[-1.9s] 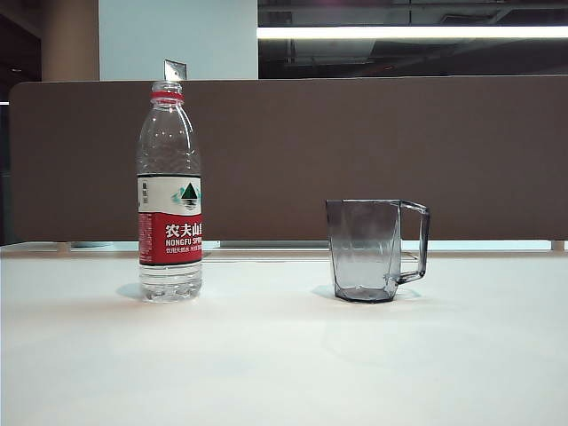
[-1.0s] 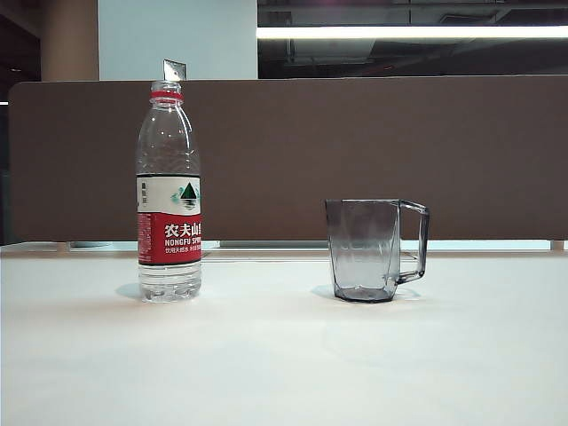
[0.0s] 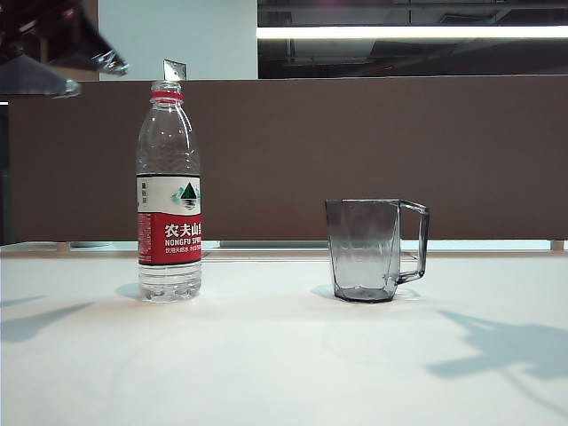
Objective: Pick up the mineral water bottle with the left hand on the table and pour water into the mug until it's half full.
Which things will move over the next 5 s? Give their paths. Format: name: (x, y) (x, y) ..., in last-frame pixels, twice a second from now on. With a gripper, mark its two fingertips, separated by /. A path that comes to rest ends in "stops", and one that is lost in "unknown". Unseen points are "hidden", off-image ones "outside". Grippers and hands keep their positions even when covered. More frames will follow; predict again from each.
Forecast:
clear water bottle with red label: (169, 193) (169, 193) (169, 193) (169, 193) (169, 193) (170, 193) (173, 191) (181, 180) (224, 164) (258, 162) (280, 175)
robot's left gripper: (66, 84)/(124, 64) (91, 129)/(156, 113) (111, 155)/(174, 141) (148, 172)/(207, 160) (163, 201)/(221, 190) (174, 199)/(208, 193) (175, 197)/(208, 191) (181, 190)/(213, 184) (234, 144)/(263, 144) (254, 153)/(280, 161) (289, 175)/(310, 193)
robot's right gripper: outside outside outside (470, 1)/(470, 1) stops

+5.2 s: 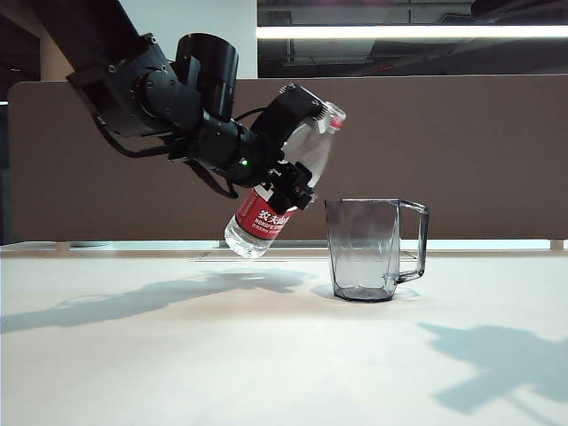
clear water bottle with red label: (287, 182) (293, 172) (295, 173) (296, 174) (296, 174) (296, 174) (296, 173) (296, 173) (295, 173) stops
robot's left gripper: (292, 176)/(312, 195) (300, 166)/(315, 191) (303, 164)/(315, 191) (306, 162)/(312, 193) (307, 161)/(310, 193) (309, 161)/(309, 193) (310, 159)/(308, 192) (309, 159)/(308, 192) (308, 159)/(307, 192) stops

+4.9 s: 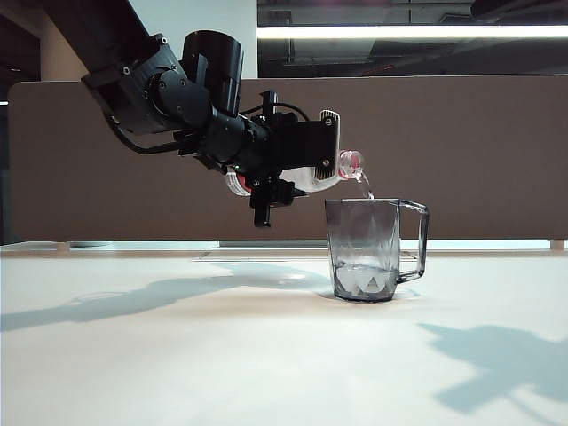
clear water bottle with red label: (292, 173) (289, 173) (290, 172) (290, 172) (290, 172) (295, 173) (282, 171) (245, 164) (188, 176) (160, 192) (159, 182)
robot's left gripper: (306, 160)/(304, 192) (303, 160)/(302, 192) (304, 159)/(302, 191) (304, 159)/(302, 191) (304, 159)/(302, 191) (307, 160)/(308, 192) (303, 166)/(310, 196) (244, 154)/(267, 169) (186, 178)/(216, 180) (163, 194)/(196, 191) (163, 186)/(195, 183)

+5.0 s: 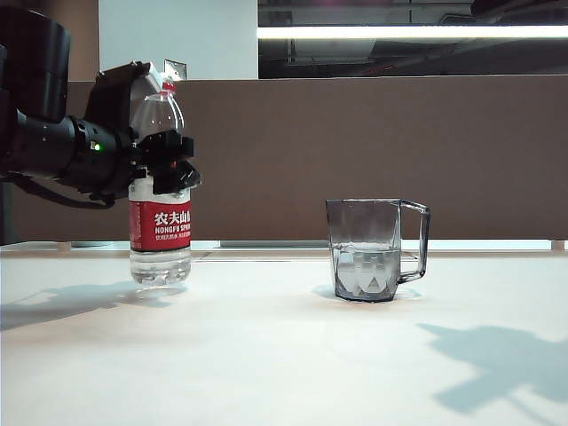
clear water bottle with red label: (159, 182) (158, 193) stops
robot's left gripper: (163, 184)/(195, 181) (161, 198)/(195, 195) (148, 196)/(206, 190) (126, 193)/(188, 186) (99, 175)/(151, 168) (78, 164)/(81, 164) (37, 130)/(40, 130) (0, 78)/(3, 77) outside outside outside
robot's right gripper: (471, 3)/(471, 3) (471, 3)/(471, 3) (471, 3)/(471, 3) outside outside (533, 79)/(533, 79) (535, 90)/(535, 90) stops

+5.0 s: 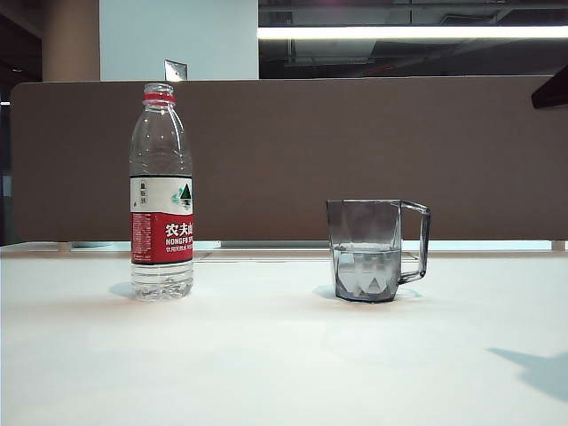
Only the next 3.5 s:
robot's right gripper: (535, 90)/(535, 90) (535, 90)/(535, 90) (535, 90)/(535, 90) (535, 90)/(535, 90) outside outside outside outside

